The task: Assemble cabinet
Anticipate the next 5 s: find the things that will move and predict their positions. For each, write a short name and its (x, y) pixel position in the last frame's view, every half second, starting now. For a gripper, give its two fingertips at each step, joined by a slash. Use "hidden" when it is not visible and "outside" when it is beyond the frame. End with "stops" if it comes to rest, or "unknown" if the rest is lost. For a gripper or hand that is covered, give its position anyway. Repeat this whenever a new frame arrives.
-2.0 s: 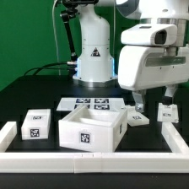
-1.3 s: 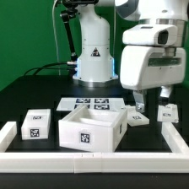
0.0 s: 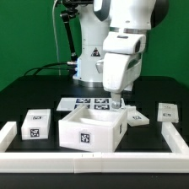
white cabinet body: (93, 128) (93, 128) (93, 128) (93, 128) (93, 128) (94, 126) (94, 126) (104, 133) (114, 134) (135, 135) (146, 136)
gripper: (117, 107)/(125, 98) (112, 109)/(121, 100) (109, 117)/(118, 107) (109, 125)/(118, 114) (112, 122)/(117, 116) (114, 120)/(115, 119) (114, 120)/(114, 119) (111, 123)/(111, 122) (114, 123)/(114, 123) (136, 126)/(136, 125) (149, 128)/(148, 127)

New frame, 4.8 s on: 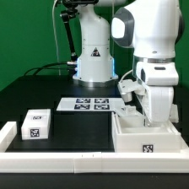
gripper: (148, 127)/(148, 126) (149, 129)/(147, 126) (151, 134)/(145, 122) (150, 125)/(145, 113) (156, 100)/(158, 92) (159, 99)/(161, 92) (167, 101)/(168, 93) (167, 110)/(168, 101) (166, 112)/(167, 105) (167, 109)/(168, 108) (167, 109)/(168, 108)

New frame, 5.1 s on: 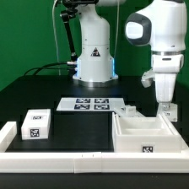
white cabinet door: (167, 112) (154, 106) (147, 104) (147, 105) (148, 105) (146, 106) (144, 106) (146, 107) (147, 107) stops
gripper: (167, 109)/(167, 108) (156, 99)/(155, 98) (148, 100)/(147, 99) (147, 100)/(146, 99) (147, 102)/(147, 101) (145, 102)/(145, 102) (143, 103)/(143, 102) (146, 103)/(146, 102) (146, 103)/(146, 102) stops

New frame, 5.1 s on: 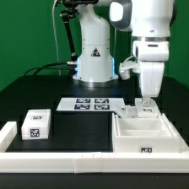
white cabinet door: (147, 108) (146, 107) (145, 107) (145, 107) (144, 107) (144, 107) (145, 107) (145, 107) (145, 107) (145, 109) (147, 114)
gripper: (146, 104)/(146, 104) (145, 104)/(145, 103) (144, 103)/(144, 102) (143, 104)/(143, 103) (143, 104)/(143, 103) (143, 103)/(142, 102) (143, 103)/(143, 102) (143, 104)/(142, 103) (144, 103)/(143, 102) (143, 104)/(142, 103) (146, 111)/(146, 110)

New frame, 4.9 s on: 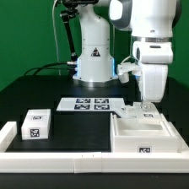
white cabinet door: (147, 113) (149, 116) (152, 120) (155, 125) stops
gripper: (145, 109)/(145, 108) (147, 112)/(146, 111) (148, 116)/(148, 115) (153, 124)/(153, 122) (153, 123)/(153, 122) (153, 120)/(149, 110) (151, 101)/(144, 93) (152, 101)/(138, 94) (150, 98)/(131, 92) (147, 101)/(129, 94) (142, 108)/(126, 99)

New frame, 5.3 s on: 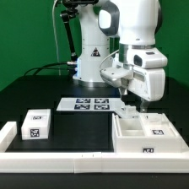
white cabinet door: (131, 115) (131, 115) (131, 115) (131, 116) (130, 114) (123, 109) (118, 106) (120, 107) (121, 107) (123, 107) (126, 108)
gripper: (142, 111)/(125, 101) (138, 117)/(123, 107) (132, 115)/(128, 112) (130, 114)/(129, 113) (130, 113)/(128, 113) (116, 103)/(115, 102) (115, 104)/(114, 103) (117, 103)/(117, 102) (118, 103)/(118, 102) (118, 105)/(118, 104) (123, 105)/(122, 104)

